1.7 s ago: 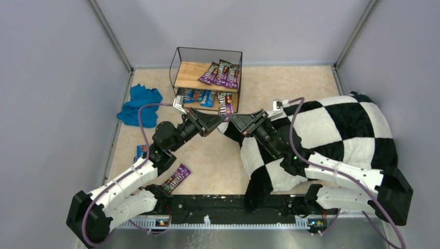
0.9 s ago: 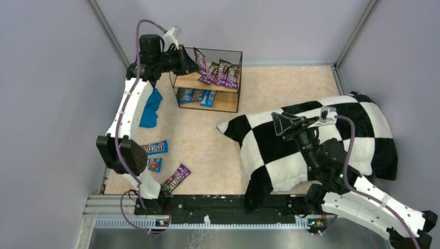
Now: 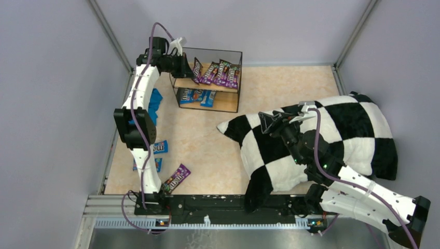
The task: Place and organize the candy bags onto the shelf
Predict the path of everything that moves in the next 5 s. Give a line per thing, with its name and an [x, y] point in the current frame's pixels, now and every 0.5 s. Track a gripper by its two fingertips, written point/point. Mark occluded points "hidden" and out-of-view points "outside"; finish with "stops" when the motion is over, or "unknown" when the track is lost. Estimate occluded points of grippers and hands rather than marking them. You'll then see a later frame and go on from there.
purple candy bag: [176, 178] [176, 178] [176, 178] [176, 178] [176, 178] [176, 178] [176, 178] [178, 177] [185, 172] [204, 152] [204, 152]
robot's left gripper: [194, 77]/[195, 77] [191, 78]/[196, 77] [190, 80]/[199, 78] [184, 77]/[195, 74] [176, 82]/[191, 79] [190, 157]/[205, 155] [183, 168]/[195, 164] [184, 170]/[197, 165] [192, 163]/[206, 158] [211, 138]/[227, 133] [191, 158]/[207, 152]
robot's right gripper: [260, 112]/[273, 110] [259, 111]/[272, 110] [257, 112]/[270, 110] [256, 113]/[269, 111] [253, 114]/[266, 112] [243, 120]/[255, 118] [245, 122]/[256, 120] [245, 122]/[257, 120] [247, 122]/[259, 120] stops

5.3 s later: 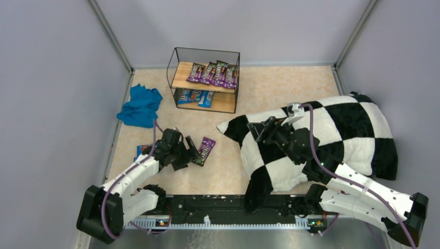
purple candy bag: [204, 151] [204, 151] [204, 151] [202, 147] [194, 111] [186, 74] [183, 57] [184, 60] [186, 62] [186, 65] [185, 67]
robot's left gripper: [188, 165]/[201, 157] [195, 166]/[198, 159] [199, 165]/[199, 163] [198, 150]/[198, 150] [180, 91]/[180, 91] [179, 54]/[179, 54] [182, 44]/[182, 44] [184, 51]/[184, 51] [184, 56]/[184, 56] [185, 63]/[185, 60] [183, 72]/[186, 64]

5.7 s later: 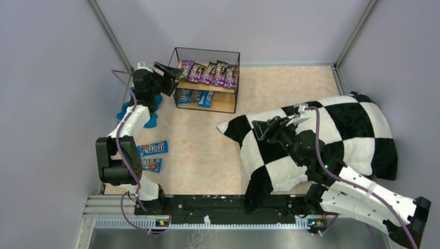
robot's left gripper: [178, 82]/[182, 70] [174, 96]/[185, 85] [167, 134]/[182, 125] [153, 147]/[164, 132] [152, 156]/[158, 138] [159, 149]/[164, 138] [166, 146]/[169, 140] [171, 139]/[171, 139] [163, 147]/[170, 138] [161, 147]/[165, 137] [162, 141]/[163, 137]
robot's right gripper: [254, 120]/[267, 120] [251, 122]/[264, 121] [198, 126]/[213, 118] [183, 135]/[194, 124] [186, 134]/[197, 122] [190, 130]/[202, 119] [193, 127]/[206, 116] [196, 128]/[210, 117] stops

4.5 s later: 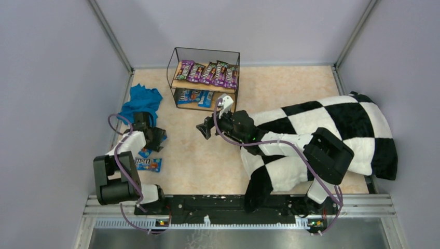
blue candy bag: [152, 145] [151, 145] [149, 144] [148, 143] [148, 143] [149, 142] [158, 140] [168, 140] [176, 139] [179, 136] [180, 136]
robot's left gripper: [161, 147]/[165, 136] [162, 141]/[163, 137] [158, 144]/[162, 134] [153, 146]/[158, 129] [157, 139]/[162, 122] [158, 136]/[164, 119] [171, 135]/[179, 121] [184, 140]/[197, 130] [169, 151]/[181, 137] [171, 131]/[183, 119] [170, 135]/[185, 126]
robot's right gripper: [197, 126]/[211, 115] [197, 125]/[212, 114] [197, 125]/[212, 114] [197, 124]/[212, 113] [198, 124]/[213, 113] [198, 124]/[213, 113] [199, 123]/[214, 112] [211, 119]/[228, 108] stops

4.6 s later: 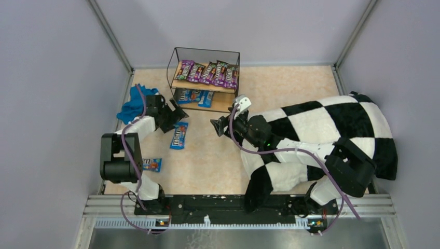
blue candy bag: [179, 136] [180, 136] [181, 136] [181, 136] [181, 136] [181, 136] [183, 133] [186, 132] [193, 131] [206, 123] [218, 110]
robot's left gripper: [175, 127]/[187, 116] [166, 137]/[181, 128] [173, 154]/[177, 144] [176, 151]/[178, 145] [169, 151]/[175, 138] [170, 147]/[176, 135] [175, 143]/[177, 136] [178, 141]/[178, 141] [183, 136]/[183, 136] [203, 122]/[203, 122] [211, 109]/[211, 109]

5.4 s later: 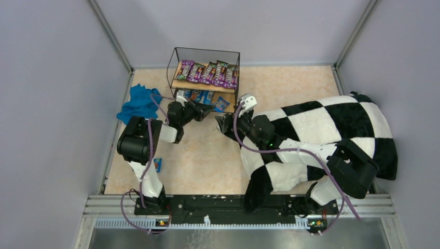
blue candy bag: [147, 164] [147, 164] [147, 164] [147, 164] [147, 164] [147, 164] [147, 164] [153, 160] [158, 157] [179, 152] [196, 151]
robot's left gripper: [214, 106]/[214, 106] [215, 110]/[215, 110] [215, 104]/[215, 104] [216, 104]/[216, 104] [215, 119]/[217, 112] [184, 138]/[195, 133] [144, 162]/[154, 145] [148, 174]/[155, 157] [153, 167]/[156, 161] [189, 152]/[198, 148] [185, 160]/[203, 156]

